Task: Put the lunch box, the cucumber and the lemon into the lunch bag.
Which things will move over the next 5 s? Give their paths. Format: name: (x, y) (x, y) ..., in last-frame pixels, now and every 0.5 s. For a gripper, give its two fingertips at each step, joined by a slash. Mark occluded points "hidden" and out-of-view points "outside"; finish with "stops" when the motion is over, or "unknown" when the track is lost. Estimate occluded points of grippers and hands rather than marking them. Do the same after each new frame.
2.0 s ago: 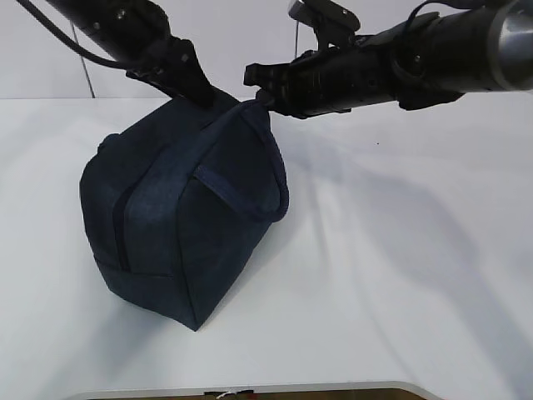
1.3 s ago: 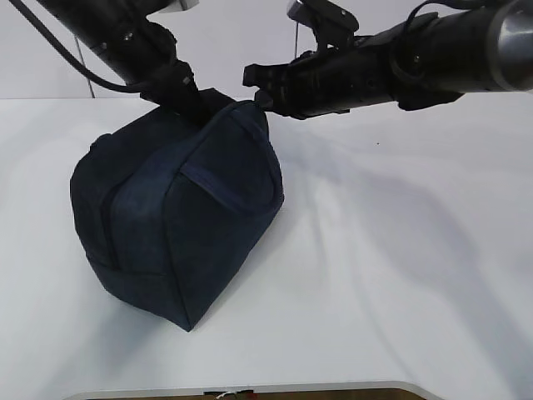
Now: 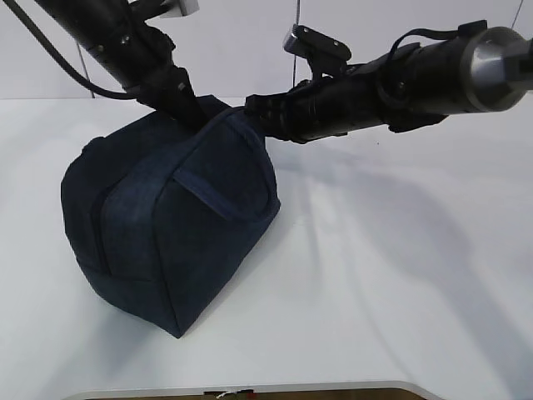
navy blue lunch bag: (167, 213) (166, 213) (166, 213) (166, 213) (166, 213) (166, 213) (166, 213) (166, 213) (166, 213) (159, 214) (156, 212)
robot's left gripper: (208, 128)/(210, 128) (208, 128)/(210, 129) (208, 128)/(210, 129) (207, 129)/(208, 129) (206, 128)/(208, 129) (206, 128)/(208, 129) (206, 128)/(208, 129) (206, 129)/(208, 129) (205, 129)/(208, 129) (183, 125)/(195, 126) (153, 111)/(174, 113)
robot's right gripper: (260, 125)/(263, 126) (251, 106)/(271, 108) (249, 83)/(268, 76) (253, 59)/(268, 41) (290, 75)/(297, 50) (327, 107)/(332, 83) (331, 104)/(342, 81) (346, 124)/(362, 103) (349, 173)/(369, 155) (320, 160)/(343, 146) (319, 161)/(343, 148)

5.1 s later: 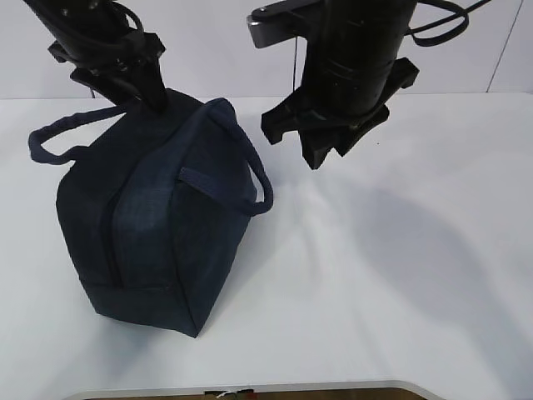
robot's left gripper: (147, 107)/(172, 109) (124, 68)/(155, 71) (66, 62)/(99, 67) outside/(20, 62) outside outside stops
robot's right gripper: (311, 162)/(336, 149) (297, 166)/(323, 155) (303, 128)/(331, 118) (347, 66)/(379, 57) (459, 104)/(492, 87) outside outside outside stops

